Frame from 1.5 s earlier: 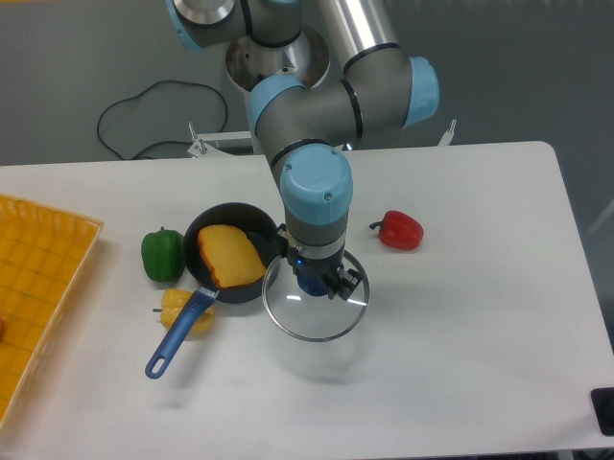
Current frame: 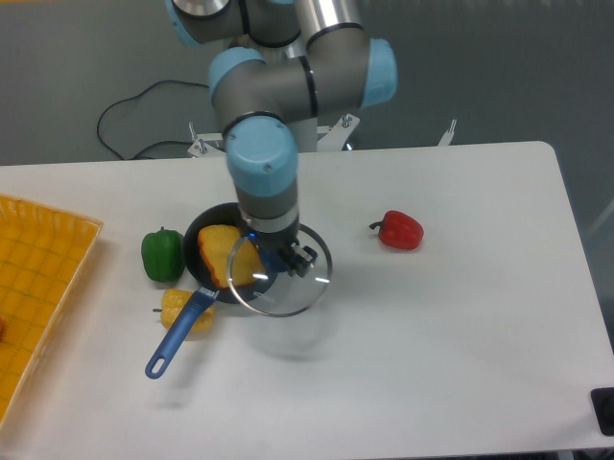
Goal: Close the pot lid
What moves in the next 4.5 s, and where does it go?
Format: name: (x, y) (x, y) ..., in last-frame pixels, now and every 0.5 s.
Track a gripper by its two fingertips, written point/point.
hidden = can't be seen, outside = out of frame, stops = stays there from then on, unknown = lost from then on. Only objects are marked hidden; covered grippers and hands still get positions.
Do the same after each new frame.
glass lid with blue knob: (280, 269) (263, 261) (246, 253) (235, 247) stops
gripper: (291, 270)/(266, 250) (250, 260)/(228, 239) (246, 252)/(224, 231) (247, 249)/(226, 228) (243, 247)/(222, 227) (242, 247)/(222, 227) (242, 247)/(222, 227) (248, 251)/(216, 218) (251, 257)/(217, 224) (305, 277)/(266, 244)

